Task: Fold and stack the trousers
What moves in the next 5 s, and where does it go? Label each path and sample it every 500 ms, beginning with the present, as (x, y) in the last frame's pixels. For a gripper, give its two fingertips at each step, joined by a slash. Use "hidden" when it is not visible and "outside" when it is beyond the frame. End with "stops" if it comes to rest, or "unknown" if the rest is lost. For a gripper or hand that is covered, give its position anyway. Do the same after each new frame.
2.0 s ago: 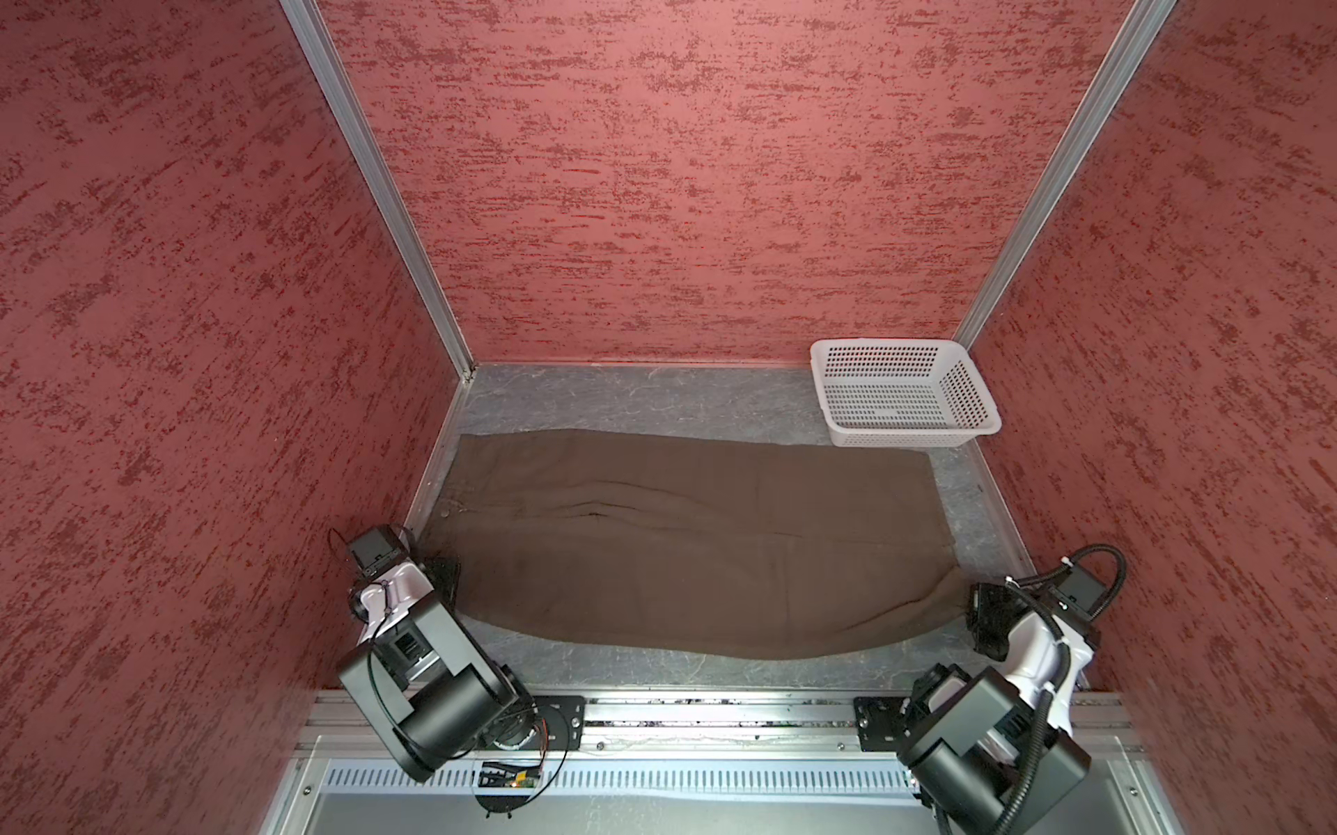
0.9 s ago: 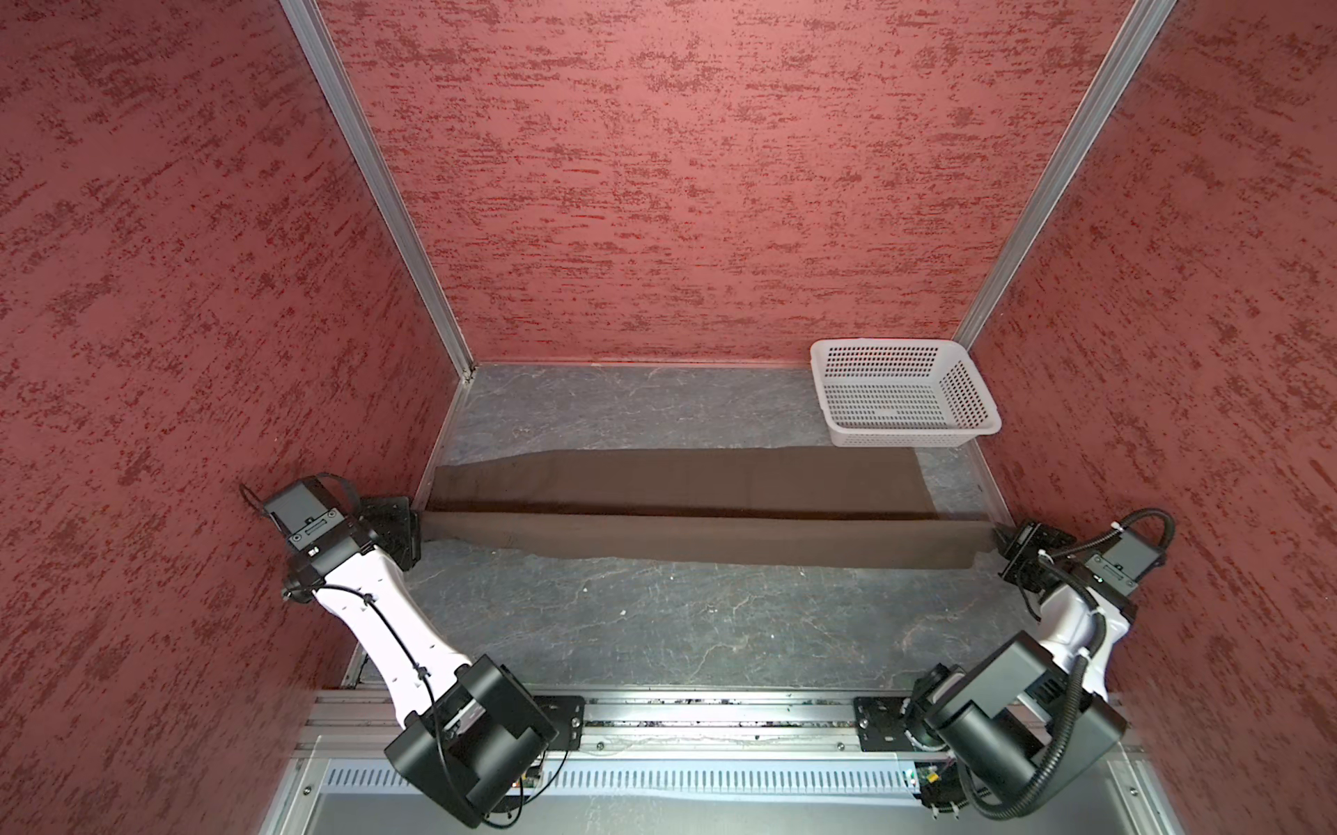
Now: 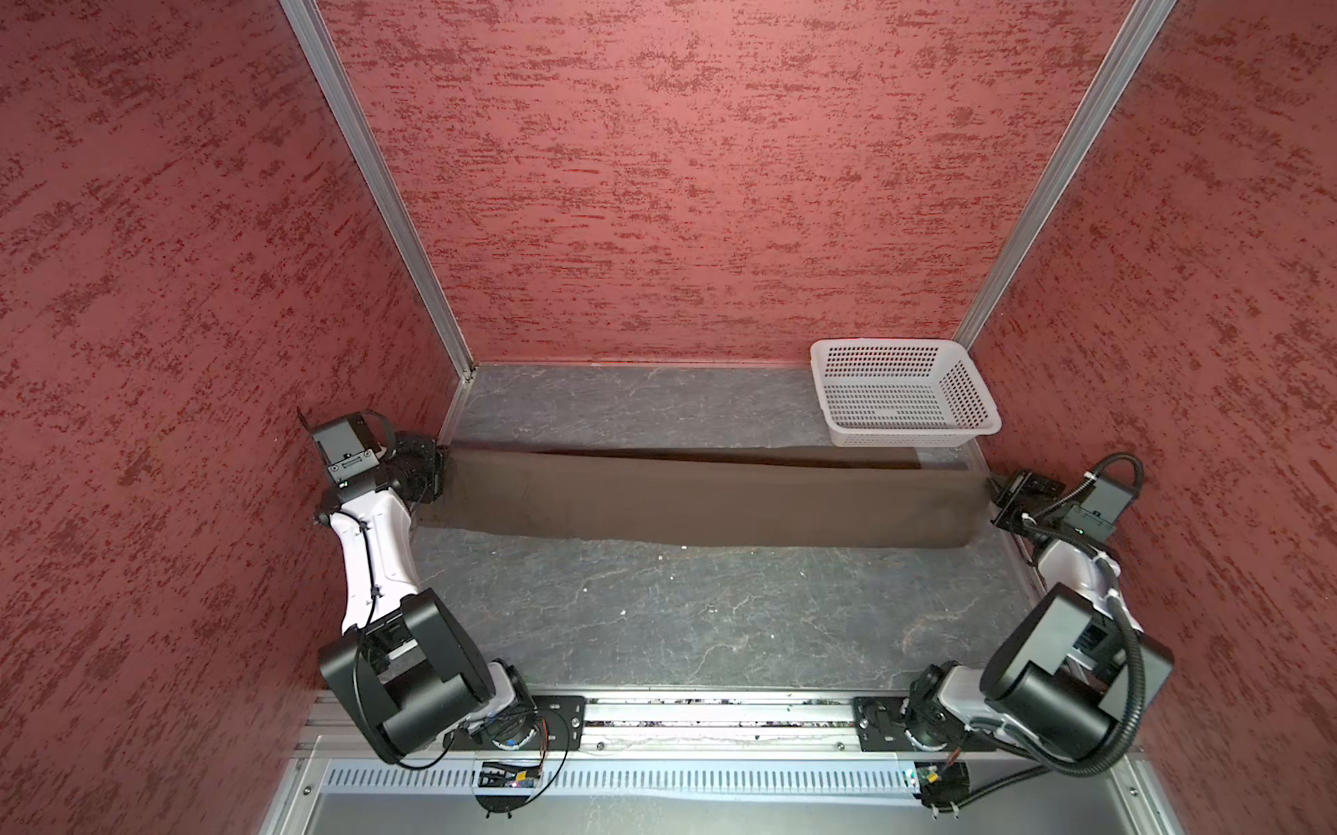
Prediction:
brown trousers: (704, 495) (702, 493) (700, 493) (708, 496) (708, 508) (705, 522) (702, 522) (700, 510) stops
robot's left gripper: (445, 450)/(445, 449) (454, 445)/(454, 445) (474, 454)/(474, 453) (496, 489)/(497, 488) (471, 543)/(471, 542) (459, 479)/(459, 479) (474, 460)/(474, 459) (472, 454)/(479, 438) (466, 431)/(471, 418) (512, 438)/(514, 432) (571, 492)/(574, 487)
robot's right gripper: (998, 475)/(997, 477) (989, 460)/(988, 461) (966, 474)/(966, 476) (949, 513)/(948, 514) (965, 547)/(965, 549) (973, 520)/(972, 522) (957, 493)/(956, 494) (947, 481)/(945, 485) (948, 466)/(943, 478) (980, 463)/(980, 466) (977, 497)/(978, 498)

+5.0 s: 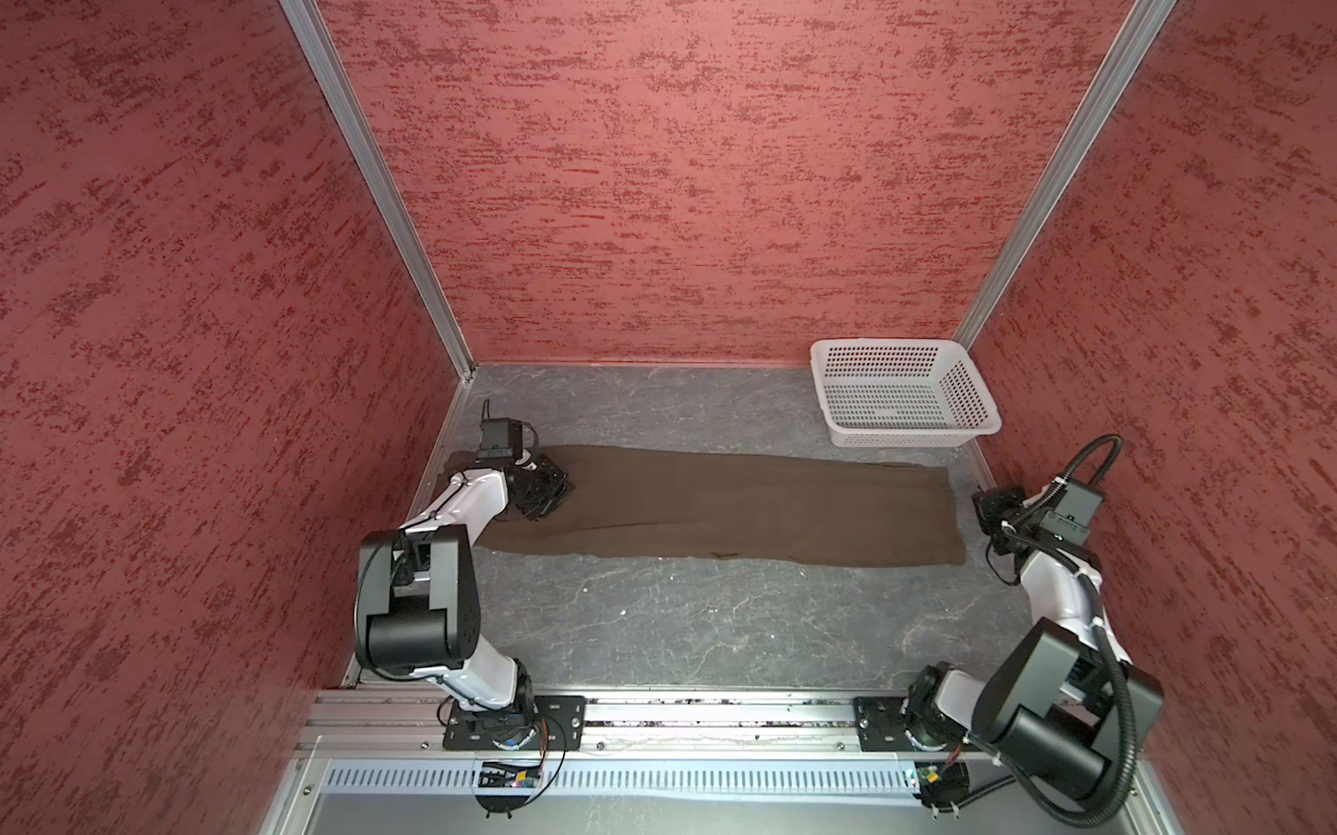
robot's left gripper: (571, 492)/(574, 487) (580, 509)/(584, 505) (588, 491)/(591, 487) (590, 486)/(593, 482) (590, 486)/(593, 482) (588, 475)/(593, 469) (558, 529)/(563, 521) (548, 552)/(552, 545) (648, 492)/(656, 488) (761, 511)/(770, 509) (793, 542)/(801, 541)
robot's right gripper: (978, 497)/(978, 498) (931, 480)/(931, 480) (928, 457)/(928, 457) (930, 475)/(930, 476) (926, 474)/(926, 475) (938, 489)/(938, 490) (917, 545)/(917, 545) (952, 561)/(954, 569) (931, 540)/(940, 573) (926, 540)/(929, 553) (933, 541)/(934, 542)

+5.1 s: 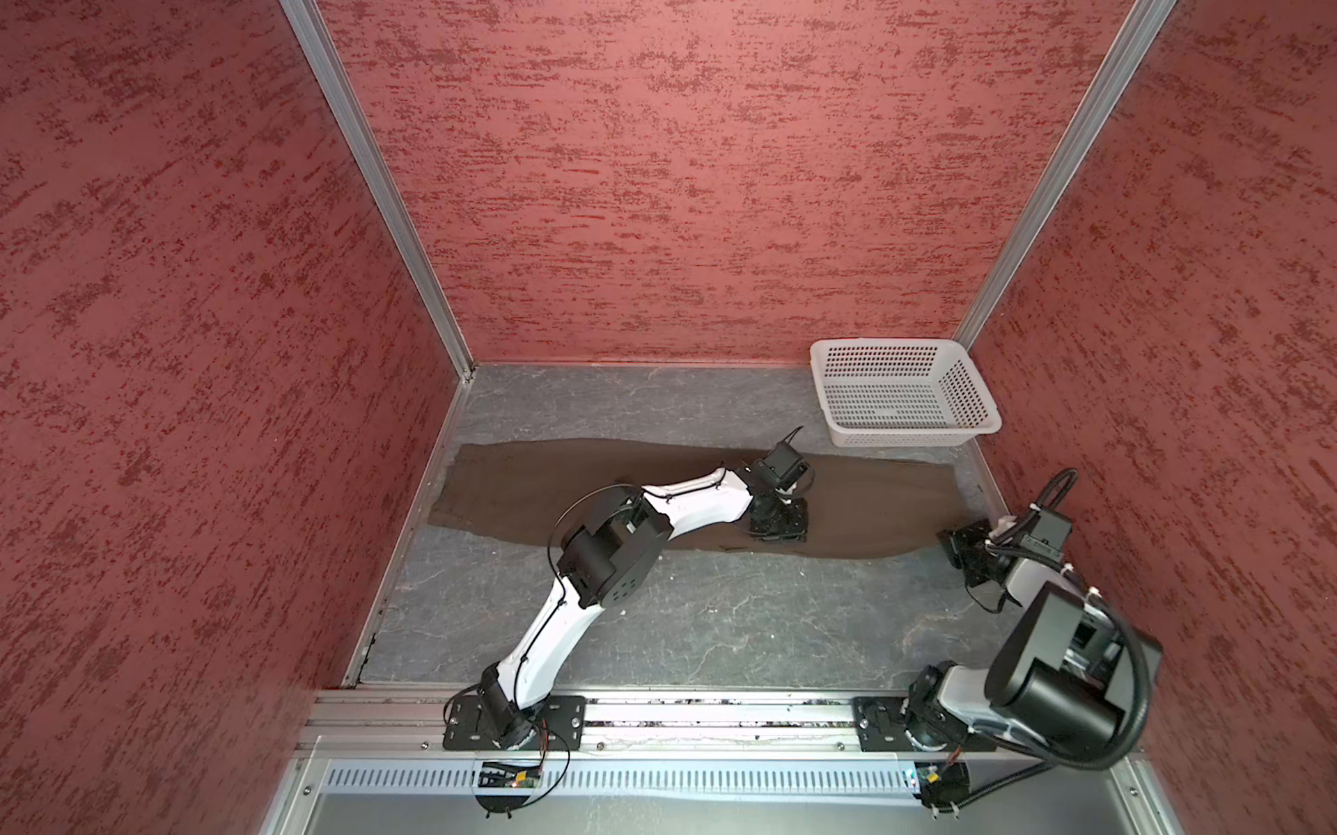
brown trousers: (698, 499) (685, 499) (653, 498) (634, 498) stops
robot's left gripper: (797, 540)/(805, 539) (803, 544)/(812, 543) (704, 460)/(711, 455) (619, 519)/(625, 514) (617, 521)/(623, 516) (642, 499)/(654, 490) (673, 501)/(685, 494) (683, 488)/(692, 483) (692, 485)/(695, 484) (692, 476)/(692, 476) (658, 481)/(663, 479)
robot's right gripper: (941, 533)/(941, 535) (932, 495)/(933, 496) (821, 456)/(822, 456) (708, 514)/(709, 514) (684, 543)/(701, 536) (693, 501)/(698, 499) (762, 529)/(762, 529) (751, 539)/(751, 539) stops

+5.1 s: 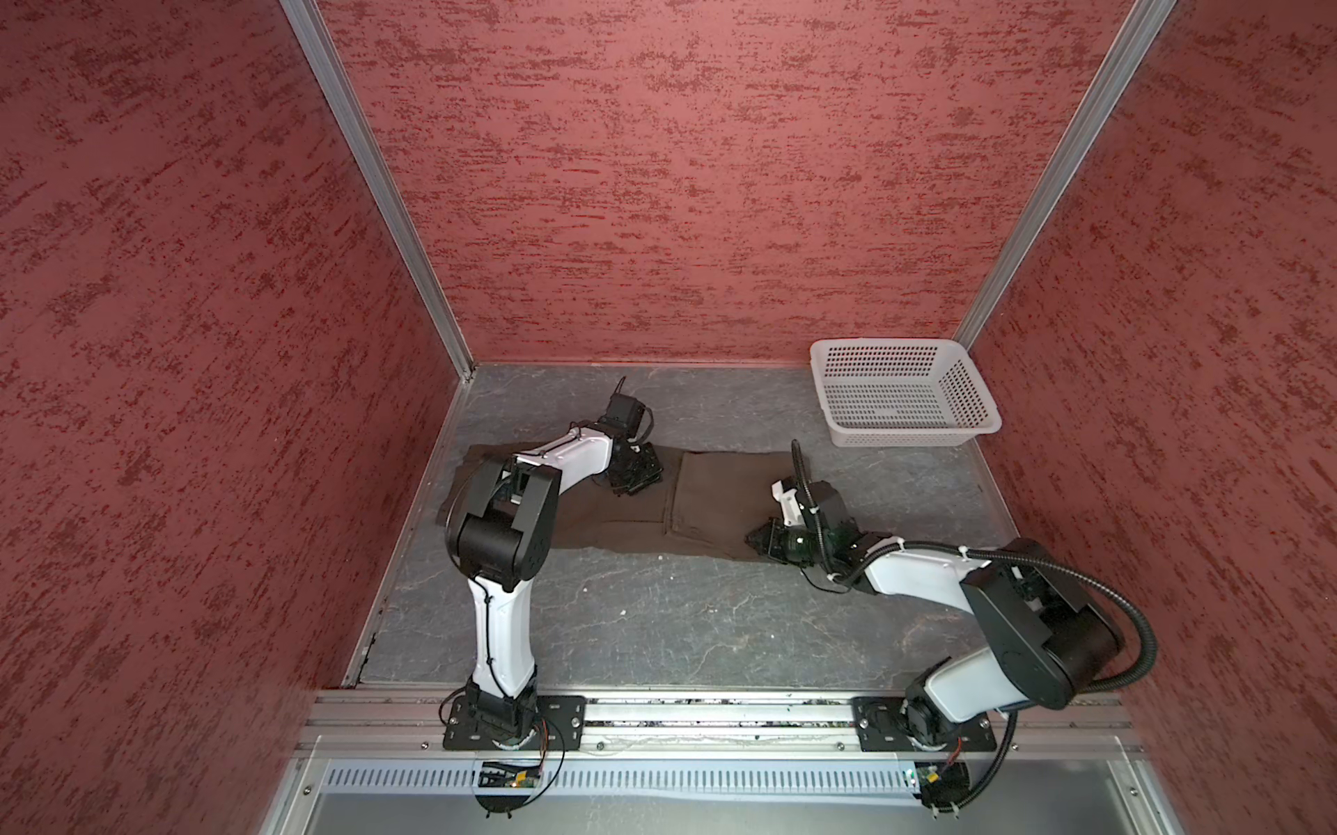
robot's left gripper: (651, 486)/(661, 480) (656, 477)/(668, 471) (669, 525)/(682, 519) (679, 525)/(681, 525) (676, 515)/(676, 515) (655, 543)/(662, 539) (658, 534)/(664, 530) (666, 532)/(676, 526) (659, 532)/(673, 525) (668, 529)/(668, 529) (661, 533)/(661, 533)
robot's right gripper: (747, 539)/(747, 539) (741, 521)/(743, 522) (709, 511)/(714, 511) (715, 521)/(720, 521) (719, 524)/(724, 524) (720, 522)/(725, 522) (716, 521)/(722, 521) stops

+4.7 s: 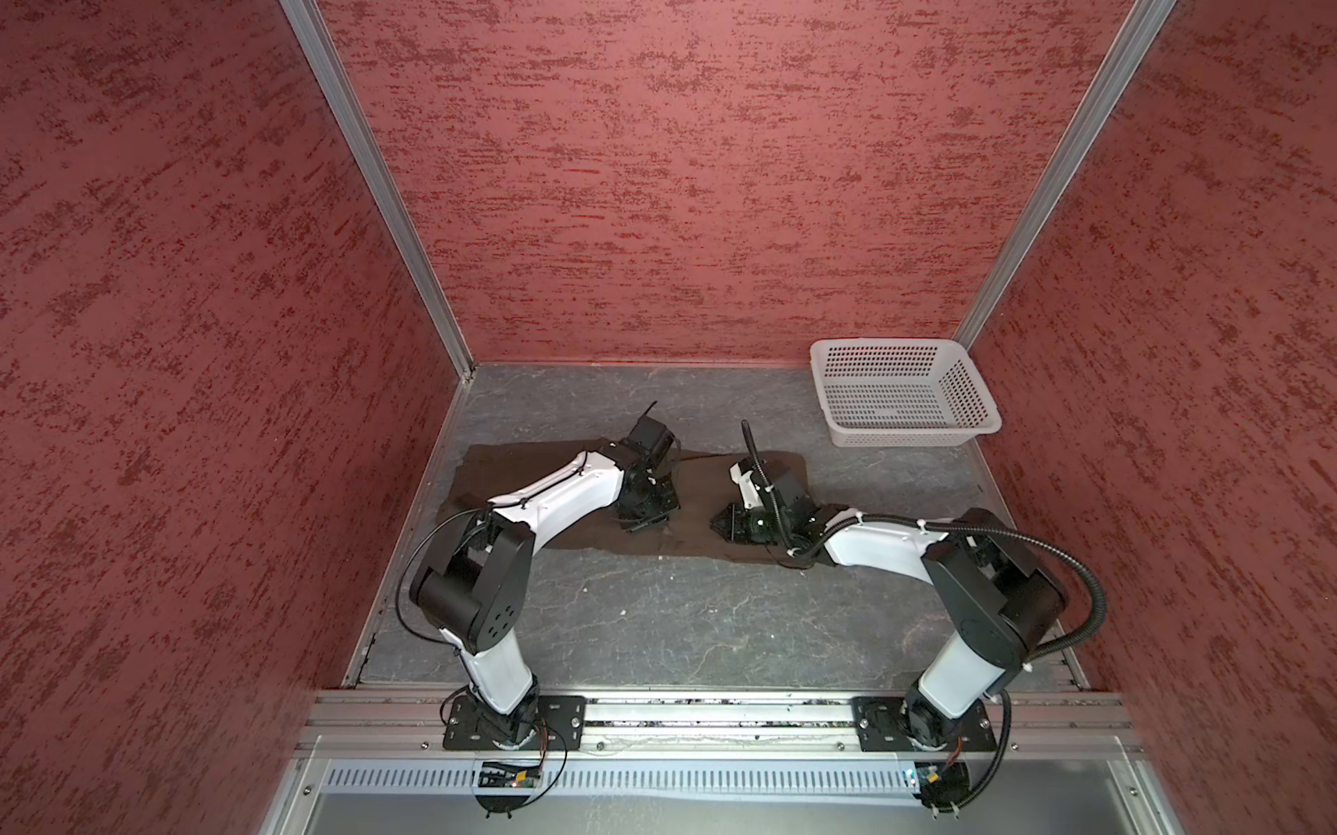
robot's left gripper: (665, 523)/(665, 523) (658, 548)/(658, 548) (650, 543)/(657, 539) (672, 472)/(690, 461) (684, 480)/(693, 475) (678, 463)/(678, 463) (650, 461)/(667, 452) (675, 509)/(683, 506) (677, 523)/(685, 519) (678, 523)/(686, 519) (663, 530)/(677, 524)
robot's right gripper: (713, 523)/(718, 524) (702, 523)/(708, 523) (695, 538)/(700, 538) (705, 546)/(709, 546) (705, 546)/(709, 546) (705, 546)/(709, 546) (703, 546)/(709, 546) (741, 514)/(751, 514) (805, 521)/(831, 529) (793, 526)/(815, 535) (792, 524)/(812, 534)

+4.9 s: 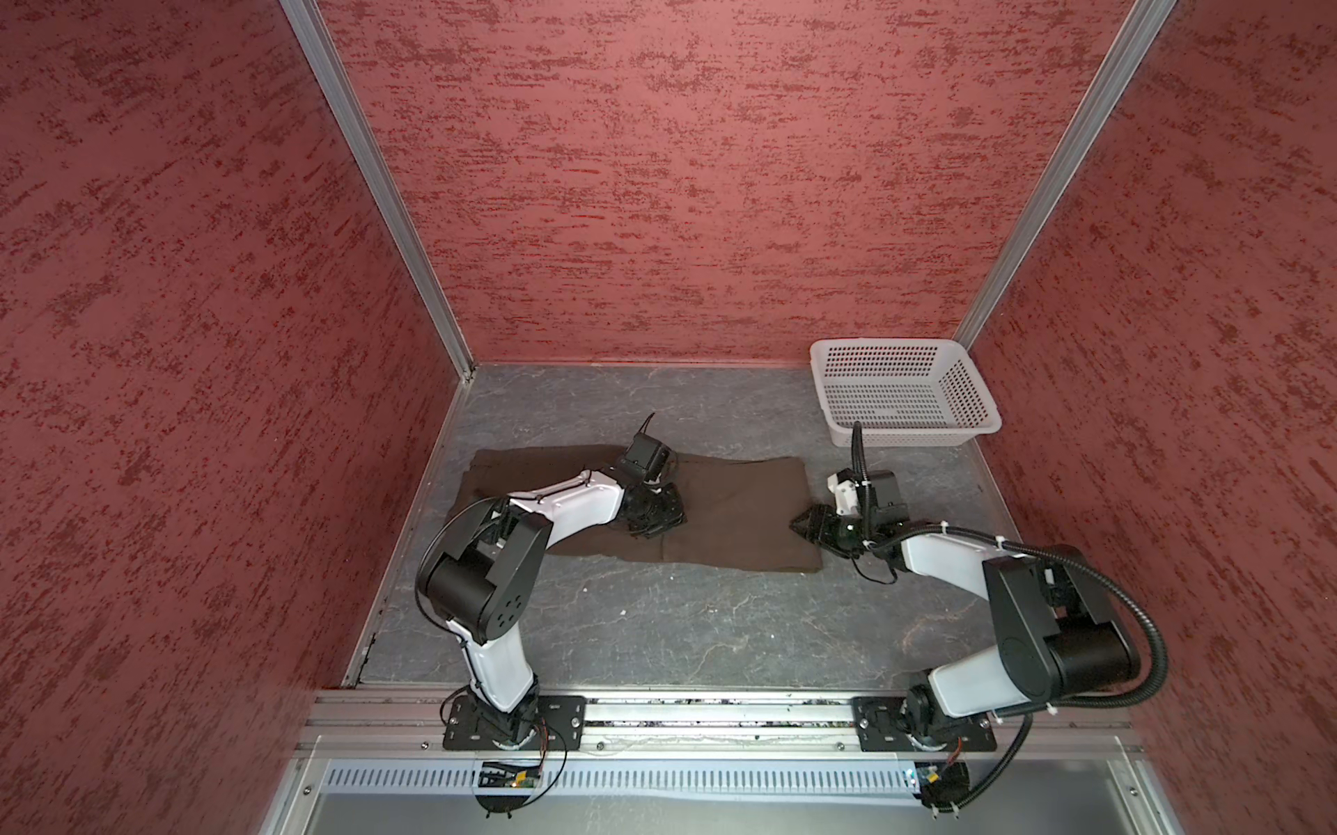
brown trousers: (635, 505) (681, 504) (728, 504) (768, 503) (735, 498) (723, 498) (723, 500) (722, 501) (721, 501) (712, 498) (698, 493)
robot's left gripper: (671, 526)/(684, 520) (653, 537)/(667, 530) (570, 488)/(585, 475) (569, 544)/(581, 532) (600, 528)/(608, 521) (623, 519)/(631, 512) (628, 517)/(635, 511) (601, 516)/(609, 509) (657, 493)/(663, 490) (676, 510)/(676, 510) (611, 501)/(611, 501)
robot's right gripper: (792, 524)/(811, 534) (797, 533)/(798, 533) (885, 484)/(886, 485) (869, 453)/(871, 453) (740, 456)/(742, 456) (684, 477)/(685, 477) (643, 493)/(659, 494) (674, 470)/(688, 468) (771, 510)/(780, 511) (787, 547)/(792, 549) (717, 526)/(722, 527)

